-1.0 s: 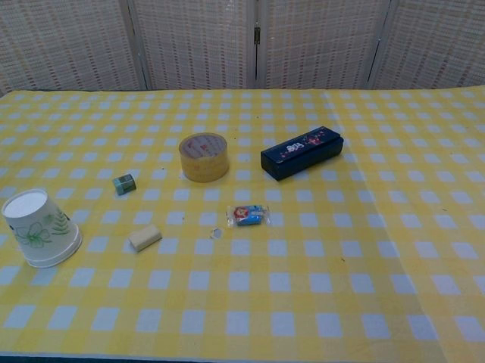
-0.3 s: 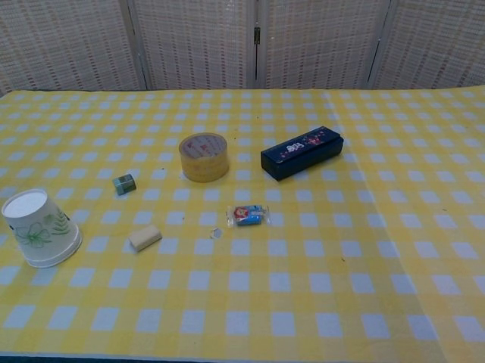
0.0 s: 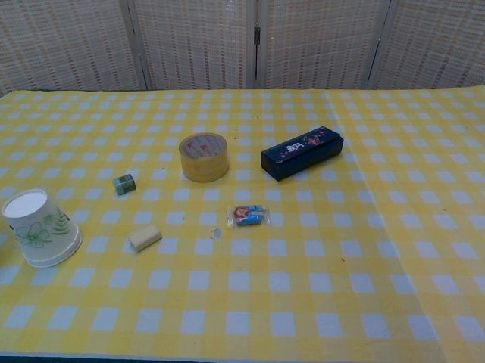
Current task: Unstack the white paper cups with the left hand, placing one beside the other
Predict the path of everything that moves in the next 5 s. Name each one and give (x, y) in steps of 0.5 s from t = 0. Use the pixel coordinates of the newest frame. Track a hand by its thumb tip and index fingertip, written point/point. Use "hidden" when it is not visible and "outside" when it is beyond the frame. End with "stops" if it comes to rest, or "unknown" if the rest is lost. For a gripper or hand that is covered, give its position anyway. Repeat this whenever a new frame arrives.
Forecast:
white paper cup with green flower: (41, 227) (41, 227) (41, 227) (41, 227) (42, 226) (42, 222) (39, 192) (18, 161) (2, 180) (0, 209) (2, 217)
white paper cup with blue flowers: (43, 231) (43, 231) (43, 231) (43, 231) (43, 230) (45, 228) (51, 223) stops
left robot hand: outside (0, 213)/(57, 169) (13, 227)/(67, 186) (11, 223)/(60, 191) (14, 221)/(56, 193) (13, 217)/(52, 191) (7, 188)/(48, 161) (2, 156)/(22, 127) (0, 176)/(4, 146) (0, 206)/(10, 178) (0, 215)/(19, 188)

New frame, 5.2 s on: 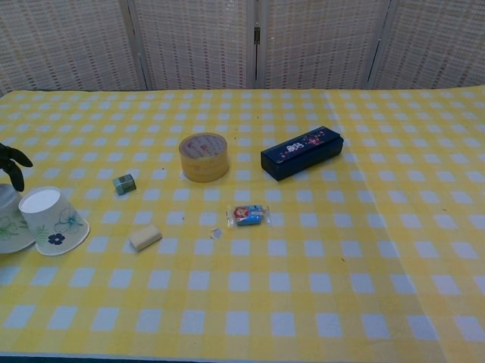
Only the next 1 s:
left robot hand: (0, 217)/(20, 191) (0, 214)/(26, 180) outside

